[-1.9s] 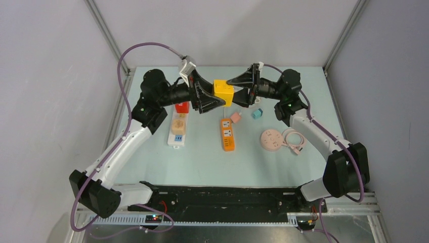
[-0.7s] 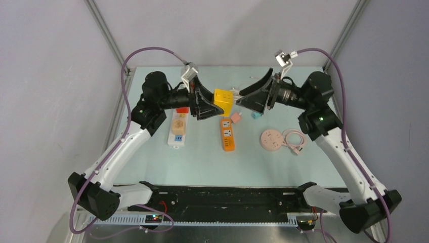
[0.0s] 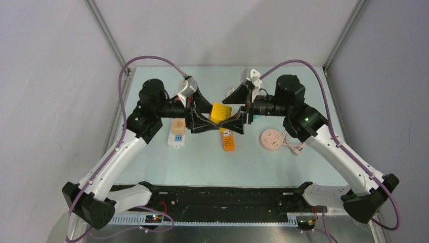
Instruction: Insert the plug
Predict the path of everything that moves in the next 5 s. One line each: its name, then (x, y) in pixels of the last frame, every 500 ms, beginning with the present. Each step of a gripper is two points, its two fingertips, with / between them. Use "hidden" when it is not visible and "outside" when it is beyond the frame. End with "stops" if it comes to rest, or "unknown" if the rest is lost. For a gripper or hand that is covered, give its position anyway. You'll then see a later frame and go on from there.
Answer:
yellow cube adapter: (221, 114) (220, 117) (219, 120) (220, 120) (242, 116) (268, 129) (277, 138) stops
robot's left gripper: (220, 113)/(220, 127) (219, 116)/(219, 130) (218, 118)/(218, 132) (217, 112)/(218, 132) (211, 106)/(218, 126) (208, 105)/(217, 123) (208, 106)/(217, 123) stops
robot's right gripper: (218, 124)/(222, 102) (217, 124)/(220, 111) (213, 127)/(216, 114) (215, 126)/(218, 114) (243, 111)/(254, 107) (268, 125)/(281, 125) (270, 134)/(282, 133) (269, 135)/(281, 133) (269, 136)/(281, 134) (268, 136)/(280, 134) (267, 133)/(278, 132)

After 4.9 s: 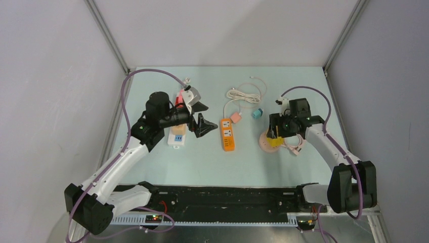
yellow cube adapter: (275, 138) (273, 138) (272, 133) (266, 126) (255, 116) (250, 106) (247, 106) (248, 109) (250, 112) (252, 116) (260, 119)
robot's left gripper: (209, 109)/(218, 126) (209, 109)/(218, 126) (209, 109)/(218, 126) (209, 109)/(218, 125) (221, 102)/(234, 114) (237, 100)/(249, 113) (246, 103)/(254, 119) (247, 104)/(254, 115) (248, 108)/(254, 121) (250, 112)/(255, 126) (243, 108)/(252, 127)
robot's right gripper: (268, 135)/(279, 134) (265, 135)/(276, 134) (265, 130)/(276, 130) (262, 124)/(273, 124) (249, 111)/(259, 113) (247, 97)/(256, 101) (244, 100)/(253, 103) (243, 102)/(252, 105) (245, 106)/(258, 110) (244, 115)/(255, 117) (249, 117)/(259, 116)

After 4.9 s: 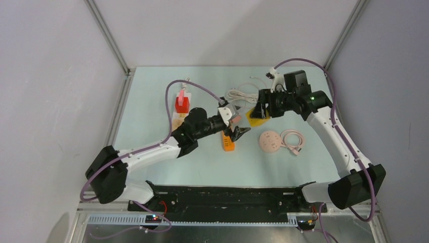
yellow cube adapter: (258, 117) (277, 135) (278, 144) (277, 143) (277, 142) (276, 142) (277, 142) (278, 144) (275, 141) (264, 137) (261, 137)
round pink power socket: (270, 142) (270, 142) (270, 142) (270, 142) (270, 142) (270, 142) (270, 142) (271, 143) (269, 142) (259, 136) (256, 136)
robot's left gripper: (241, 108)/(251, 128) (211, 113)/(226, 128) (199, 116)/(216, 128) (195, 116)/(213, 126) (195, 118)/(212, 128) stops
robot's right gripper: (252, 116)/(262, 114) (278, 135)/(288, 130) (274, 148)/(283, 142) (274, 142)/(282, 137) (274, 142)/(283, 137) (273, 142)/(282, 137) (274, 143)/(283, 138) (274, 144)/(284, 139) (265, 140)/(274, 135) (256, 135)/(267, 131) (253, 136)/(264, 133)

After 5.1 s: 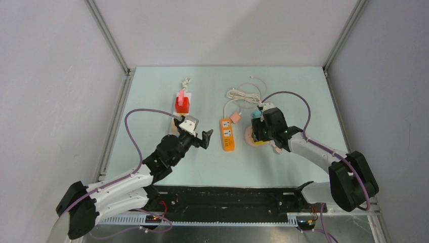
yellow cube adapter: (260, 137) (251, 136) (245, 136) hidden hidden hidden (241, 136) stops
round pink power socket: (255, 136) (249, 134) (245, 134) hidden hidden hidden (241, 134) stops
robot's right gripper: (253, 136)/(264, 133) (246, 134)/(258, 133) (241, 135)/(253, 135) (238, 136)/(250, 136) (238, 135)/(250, 136) (233, 138)/(251, 137) (234, 126)/(253, 127) (229, 131)/(248, 131) (236, 136)/(248, 136) stops

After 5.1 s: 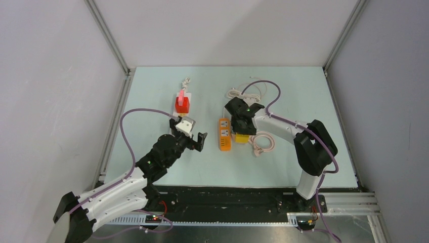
yellow cube adapter: (242, 135) (243, 134) (249, 131) (255, 130) stops
round pink power socket: (242, 133) (243, 132) (249, 129) (255, 128) stops
small pink charger plug: hidden hidden (236, 117) (236, 117) (236, 117) (236, 117) (235, 117) (234, 115) (240, 108) (252, 103) (259, 110)
robot's left gripper: (188, 123)/(206, 132) (188, 123)/(206, 132) (187, 122)/(205, 131) (185, 121)/(203, 130) (179, 116)/(199, 122) (181, 112)/(201, 117) (181, 110)/(202, 115) (180, 110)/(201, 114) stops
robot's right gripper: (237, 134)/(249, 135) (238, 135)/(249, 136) (248, 130)/(260, 132) (250, 134)/(268, 136) (244, 115)/(260, 116) (233, 116)/(247, 117) (229, 117)/(241, 118) (231, 115)/(235, 116) (240, 100)/(244, 100) (263, 80)/(267, 77) (258, 114)/(260, 110)

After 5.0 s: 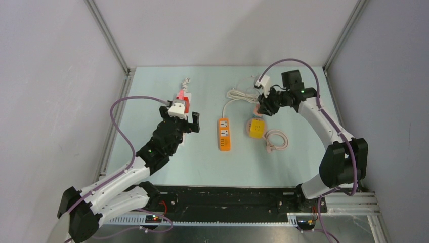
small pink charger plug: (259, 110) (259, 115) (259, 120) stops
robot's right gripper: (258, 111)/(260, 107) (257, 120)/(259, 115) (259, 123)/(260, 118) (258, 123)/(260, 118) (258, 124)/(259, 119) (258, 125)/(259, 120) (256, 123)/(257, 118) (256, 121)/(265, 104) (280, 81)/(300, 80) (269, 97)/(277, 99) (264, 102)/(266, 102)

